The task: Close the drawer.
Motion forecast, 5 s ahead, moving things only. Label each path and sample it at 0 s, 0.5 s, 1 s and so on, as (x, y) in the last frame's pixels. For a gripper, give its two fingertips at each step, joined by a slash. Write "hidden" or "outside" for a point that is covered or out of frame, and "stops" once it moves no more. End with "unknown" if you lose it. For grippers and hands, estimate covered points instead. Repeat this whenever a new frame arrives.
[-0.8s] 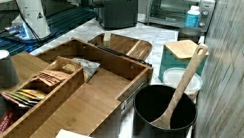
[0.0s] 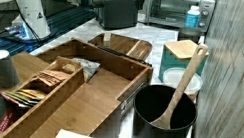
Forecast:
wooden drawer with black handle: (94, 72) (94, 72) (94, 72) (94, 72) (94, 72) (94, 72) (94, 72) (86, 78) (79, 85) (71, 91) (63, 98)
black robot gripper: (138, 10)/(141, 10) (136, 21)/(139, 21) (133, 32)/(137, 32) (131, 42)/(134, 43) (127, 50)/(130, 51) (122, 56)/(126, 57) (119, 58)/(122, 59) (114, 64)/(118, 66) (110, 71)/(114, 72) (103, 76)/(107, 78) (93, 80)/(97, 82)

